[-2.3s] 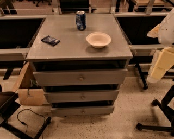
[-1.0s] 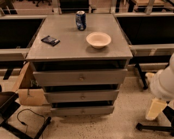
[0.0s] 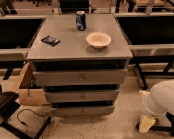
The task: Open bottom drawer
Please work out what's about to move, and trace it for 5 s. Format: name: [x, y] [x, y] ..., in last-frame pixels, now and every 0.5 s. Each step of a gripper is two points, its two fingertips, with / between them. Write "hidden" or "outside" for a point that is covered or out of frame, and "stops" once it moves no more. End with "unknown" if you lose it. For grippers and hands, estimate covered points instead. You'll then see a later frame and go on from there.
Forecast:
white gripper with yellow fingers: [140, 92]/[142, 131] [122, 103]/[127, 137] [112, 108]/[117, 138] [106, 108]/[111, 138] [99, 107]/[104, 133] [95, 107]/[100, 130] [93, 106]/[97, 127] [92, 106]/[95, 125] [91, 105]/[93, 123] [92, 107]/[94, 118] [93, 109]/[94, 115]

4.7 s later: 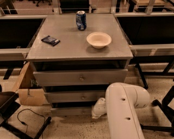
grey drawer with round knob: [82, 109] [82, 110] [82, 110] [82, 110] [82, 111] [82, 112] [82, 112] [82, 112] [82, 112] [82, 112] [82, 113]
white gripper with yellow fingers: [93, 108]/[94, 116] [93, 109]/[94, 114] [93, 110]/[94, 114] [94, 110]/[95, 114] [94, 111]/[95, 115] [94, 111]/[95, 115] [94, 111]/[95, 115] [93, 108]/[94, 122] [93, 105]/[95, 126] [94, 111]/[95, 128] [95, 115]/[96, 126]

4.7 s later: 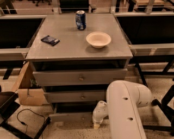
grey drawer with round knob: [82, 112] [82, 114] [82, 115] [82, 116] [82, 117] [82, 118] [82, 118] [82, 119] [82, 120] stops
white gripper with yellow fingers: [94, 113]/[96, 128] [95, 116]/[96, 124] [95, 118]/[96, 123] [95, 119]/[97, 123] [96, 120]/[97, 124] [96, 122]/[97, 125] [96, 123]/[97, 127] [96, 125]/[97, 129] [97, 126]/[98, 130] [97, 128]/[98, 131] [97, 129]/[99, 132]

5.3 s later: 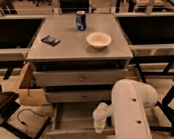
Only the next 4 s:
white gripper with yellow fingers: [97, 129]/[99, 133] [98, 130]/[99, 134] [98, 131]/[99, 135] [98, 131]/[99, 135] [98, 131]/[99, 135] [98, 131]/[99, 135] [98, 131]/[99, 135] [97, 124]/[99, 138] [97, 118]/[99, 138]

